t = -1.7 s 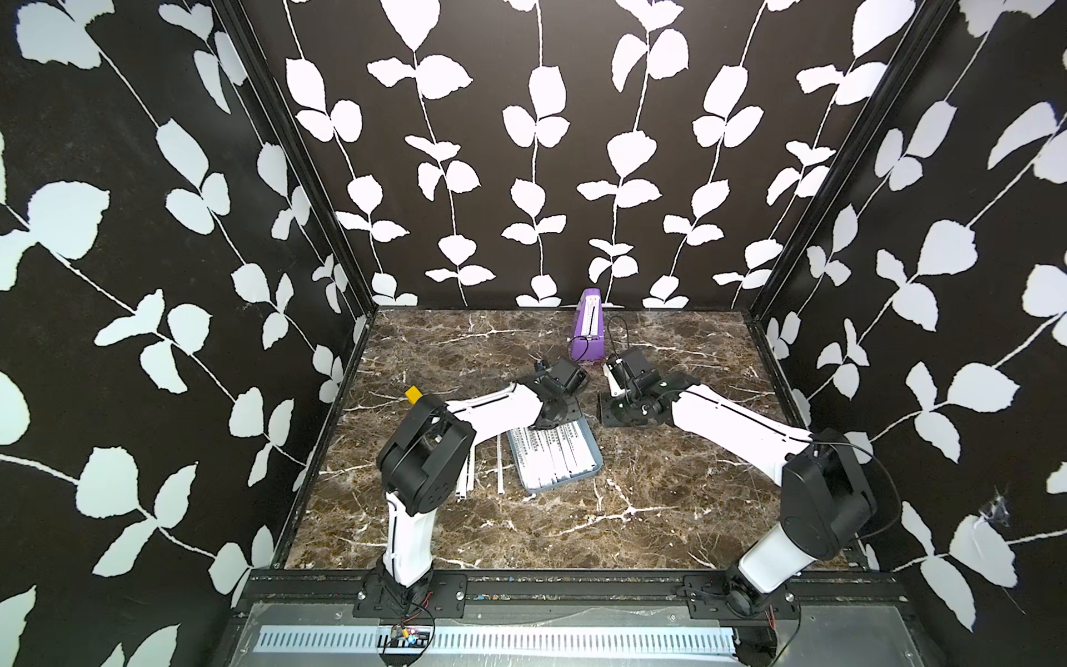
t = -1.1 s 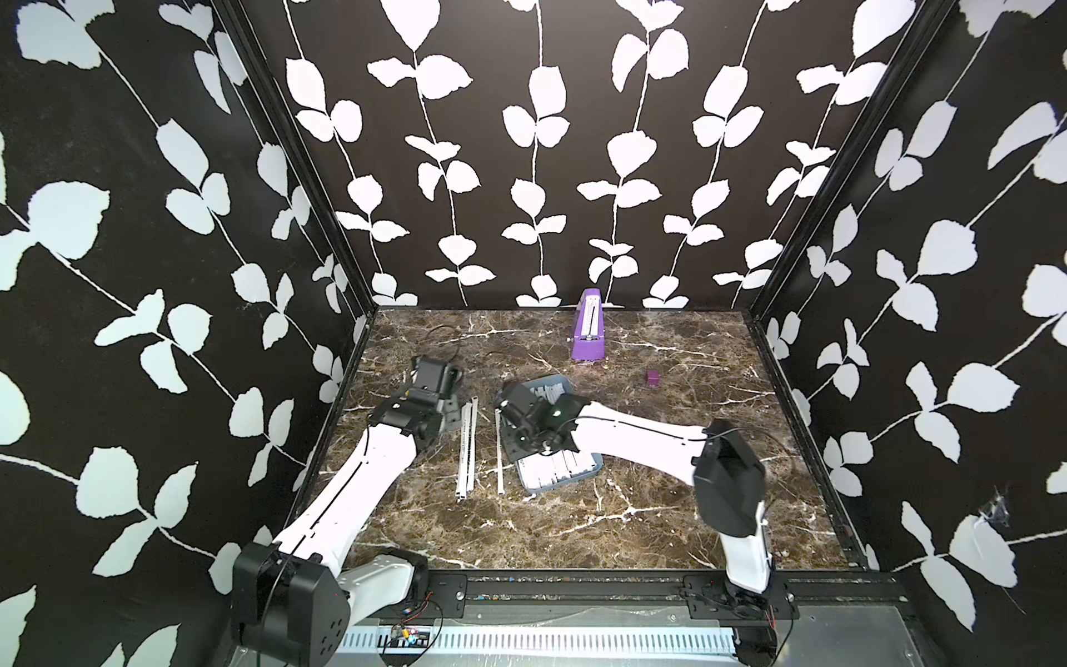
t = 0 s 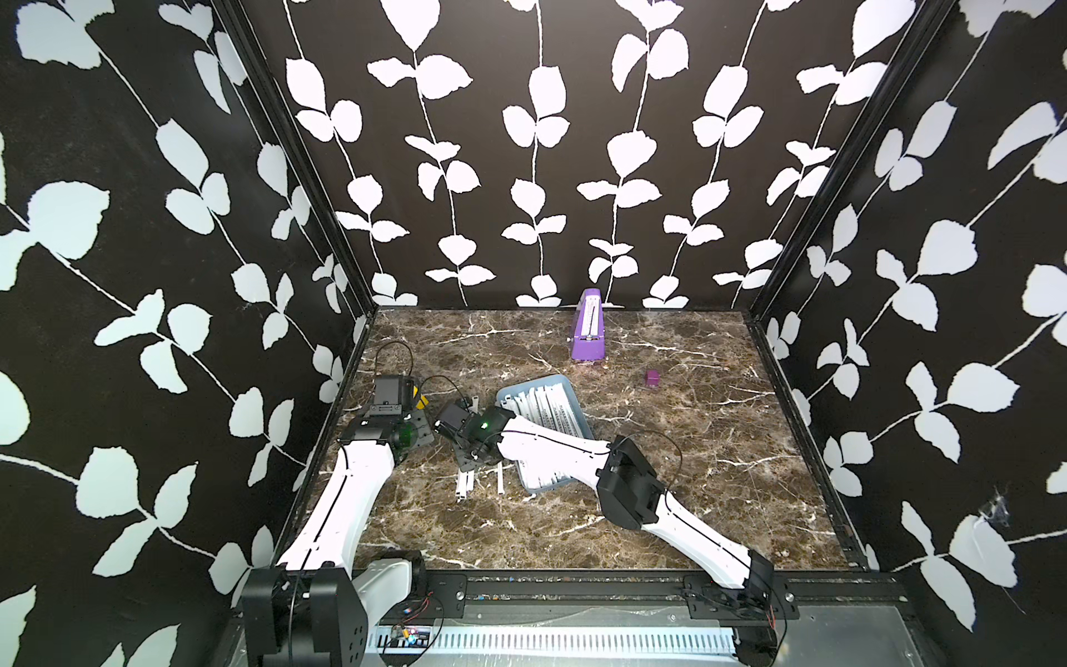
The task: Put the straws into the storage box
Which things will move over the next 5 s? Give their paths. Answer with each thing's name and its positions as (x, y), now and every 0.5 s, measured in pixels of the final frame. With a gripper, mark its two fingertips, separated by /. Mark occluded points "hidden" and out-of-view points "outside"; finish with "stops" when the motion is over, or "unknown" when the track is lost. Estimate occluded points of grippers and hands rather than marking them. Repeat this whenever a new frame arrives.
white paper-wrapped straw: (499, 449) (499, 449) (497, 449) (494, 449) (491, 449) (505, 445) (523, 440) stops
robot's left gripper: (401, 439)/(421, 431) (407, 438)/(425, 430) (464, 449)/(482, 447) (487, 454)/(501, 453) (491, 452)/(495, 451) (509, 426)/(512, 425) (540, 406)/(542, 406) (539, 412)/(542, 411) (484, 429)/(497, 428) (478, 435)/(491, 434) (476, 437)/(489, 435)
robot's right gripper: (472, 457)/(482, 452) (486, 460)/(497, 455) (543, 416)/(555, 415) (560, 423)/(572, 422) (562, 422)/(574, 421) (543, 406)/(554, 407) (544, 396)/(554, 397) (554, 404)/(563, 406) (552, 442)/(563, 442) (543, 434)/(552, 434) (545, 434)/(549, 435)

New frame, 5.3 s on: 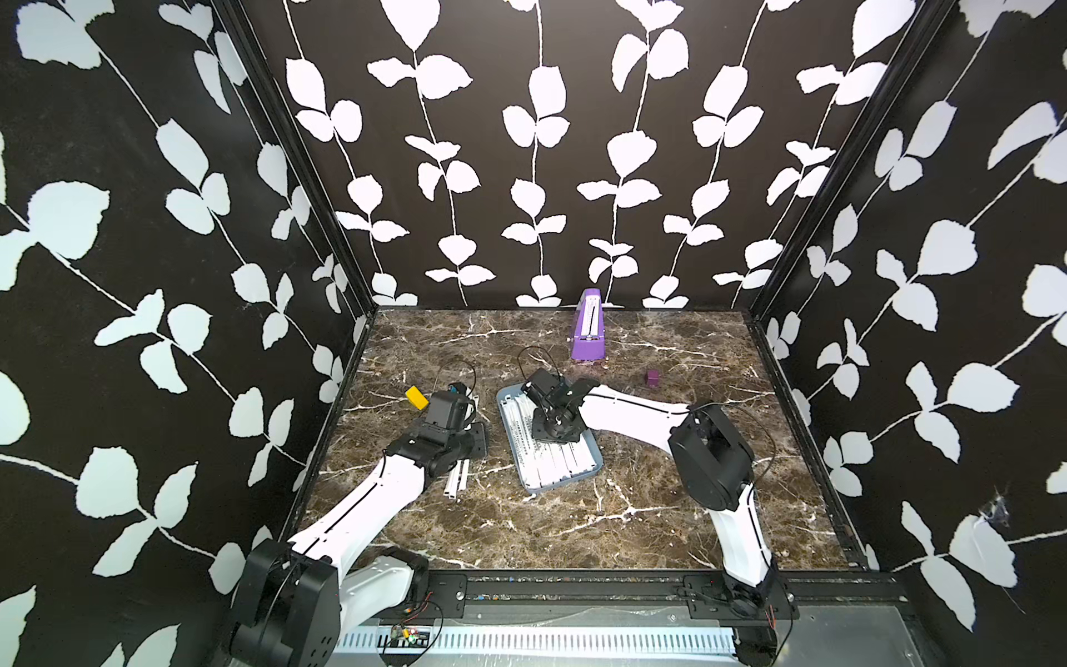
robot's left gripper: (475, 437)/(488, 436) (473, 438)/(486, 437) (451, 446)/(464, 442) (451, 447)/(464, 443) (452, 452)/(465, 448) (453, 450)/(467, 447) (463, 448)/(472, 448) stops
robot's right gripper: (545, 435)/(550, 436) (544, 436)/(544, 436) (520, 440)/(520, 440) (527, 439)/(527, 439) (520, 437)/(524, 436) (516, 419)/(522, 418) (543, 430)/(548, 429) stops

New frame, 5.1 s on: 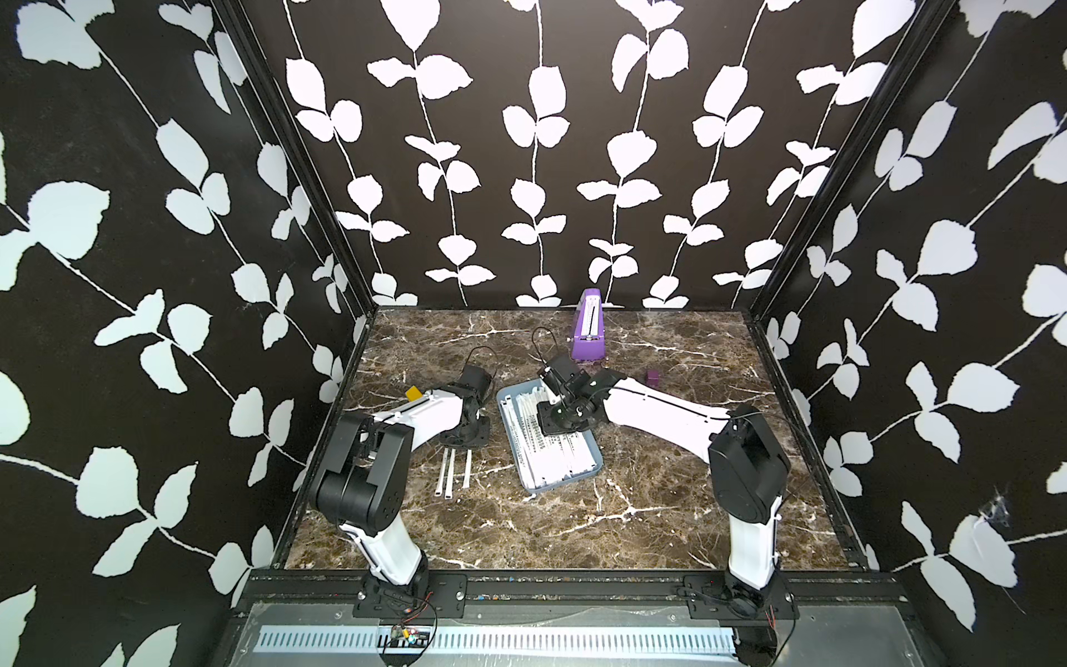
white paper-wrapped straw: (470, 444) (480, 424) (504, 429) (528, 434) stops
white paper-wrapped straw: (452, 450) (452, 450) (452, 450) (452, 450) (452, 450) (452, 450) (453, 450) (481, 441) (508, 431) (521, 434) (523, 440)
robot's left gripper: (468, 443)/(472, 443) (481, 423)/(481, 423) (518, 430)/(518, 430) (517, 435)/(524, 432) (449, 427)/(459, 425) (450, 443)/(457, 443) (453, 446)/(460, 445) (459, 444)/(460, 444) (510, 407)/(510, 407) (520, 429)/(520, 429) (518, 433)/(524, 431)
robot's right gripper: (542, 429)/(547, 428) (561, 415)/(565, 414) (583, 412)/(587, 412) (580, 412)/(584, 412) (575, 416)/(578, 416) (570, 419)/(574, 419) (570, 423)/(573, 423) (586, 411)/(589, 412) (616, 415)/(619, 415) stops

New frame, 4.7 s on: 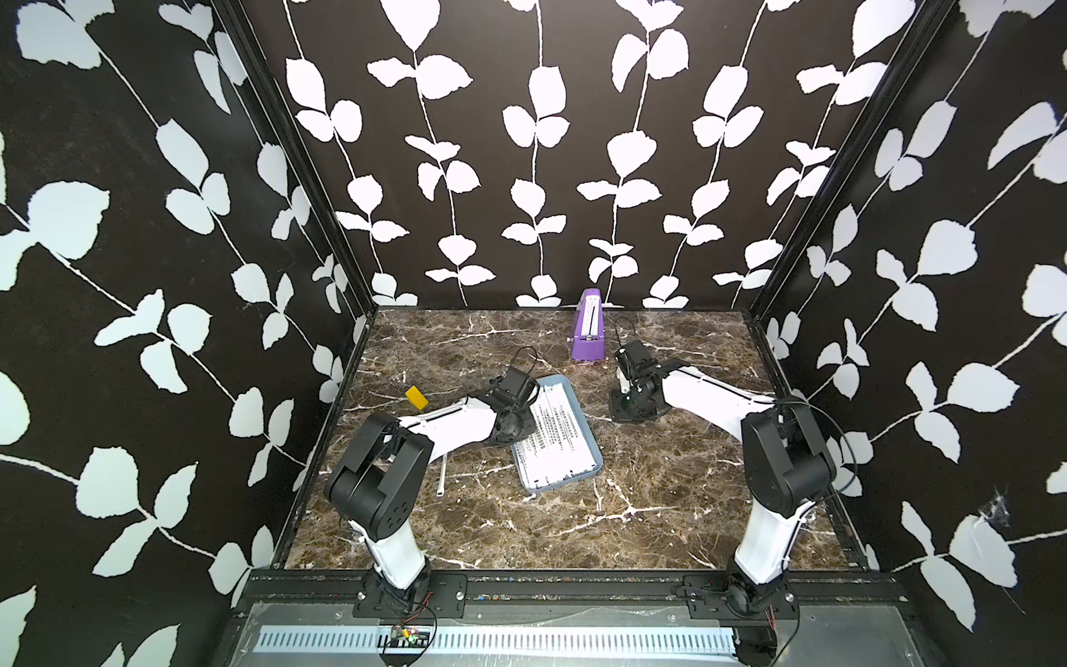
white paper-wrapped straw: (445, 449) (445, 449) (445, 449) (445, 449) (447, 449) (470, 425) (529, 433) stops
robot's left gripper: (520, 432)/(521, 432) (512, 429)/(524, 425) (435, 418)/(452, 414) (439, 440)/(453, 438) (446, 443)/(448, 443) (477, 403)/(477, 403) (526, 422)/(526, 422) (517, 410)/(530, 406) (410, 416)/(446, 417) (396, 413)/(437, 412) (422, 393)/(460, 398)
robot's right gripper: (616, 418)/(620, 418) (616, 425)/(620, 425) (613, 428)/(619, 428) (610, 428)/(617, 428) (608, 429)/(615, 428) (610, 429)/(616, 429) (610, 427)/(616, 427) (613, 421)/(621, 420) (644, 392)/(683, 384) (698, 398)/(737, 402) (687, 402)/(726, 402)

